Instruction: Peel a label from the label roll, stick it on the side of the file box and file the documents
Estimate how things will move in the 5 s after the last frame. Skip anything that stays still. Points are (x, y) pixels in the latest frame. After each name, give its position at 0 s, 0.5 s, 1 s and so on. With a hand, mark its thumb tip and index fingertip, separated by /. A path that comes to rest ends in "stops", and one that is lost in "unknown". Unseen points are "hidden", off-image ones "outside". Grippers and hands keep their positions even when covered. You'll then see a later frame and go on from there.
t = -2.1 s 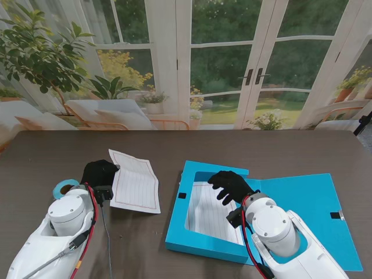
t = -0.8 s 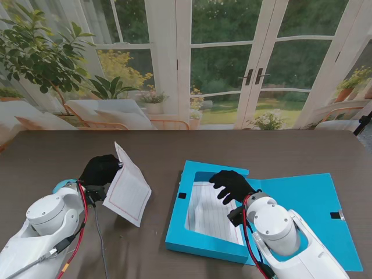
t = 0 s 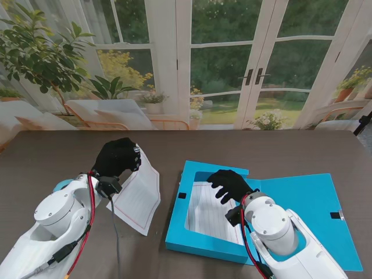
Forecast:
red-lined paper sheet: (135, 191) (136, 200) (136, 200) (136, 200) (136, 200) (136, 200) (142, 203) (146, 204) (148, 203) (147, 197) (145, 185)
left black-gloved robot hand: (138, 149)/(138, 155) (141, 161)/(139, 166) (119, 172)/(108, 187) (112, 177)/(104, 187) (113, 177)/(110, 188) (117, 173)/(117, 185) (121, 171)/(124, 187) (126, 170)/(130, 185) (135, 175)/(136, 182) (135, 184)/(136, 181) (135, 168)/(135, 167)

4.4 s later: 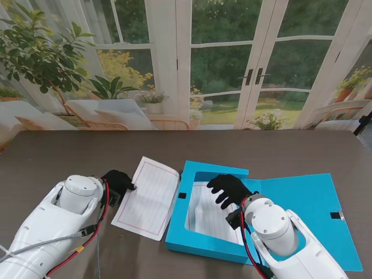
red-lined paper sheet: (148, 199) (145, 187) (143, 176) (153, 166) (169, 165) (179, 168) (188, 172) (196, 173) (213, 183) (224, 198) (224, 206)
left black-gloved robot hand: (135, 187)/(136, 183) (135, 171)/(135, 170) (135, 156)/(135, 156) (144, 146)/(142, 146) (158, 146)/(158, 144) (167, 149)/(167, 144) (173, 156)/(172, 150) (174, 162)/(175, 155) (161, 161)/(161, 154) (154, 165)/(155, 157) (150, 166)/(152, 158)
right black-gloved robot hand: (207, 185)/(212, 192) (206, 184)/(211, 191) (205, 183)/(210, 190) (202, 180)/(207, 186) (204, 174)/(203, 183) (208, 168)/(205, 183) (208, 174)/(210, 178) (215, 171)/(219, 174) (229, 175)/(233, 177) (236, 184)/(241, 185) (235, 191)/(241, 189)

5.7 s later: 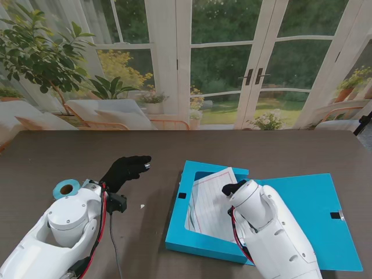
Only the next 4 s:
left black-gloved robot hand: (149, 166)/(151, 158) (151, 166)/(152, 157) (153, 167)/(153, 156) (153, 167)/(154, 156) (152, 168)/(154, 158) (152, 170)/(153, 160) (154, 173)/(154, 161) (156, 177)/(156, 162) (158, 180)/(157, 163)
right black-gloved robot hand: (223, 190)/(231, 189) (225, 187)/(237, 181) (223, 184)/(231, 177) (220, 187)/(225, 180) (222, 191)/(228, 186) (224, 195)/(231, 191) (226, 189)/(228, 183) (228, 184)/(226, 174) (230, 178)/(224, 165)

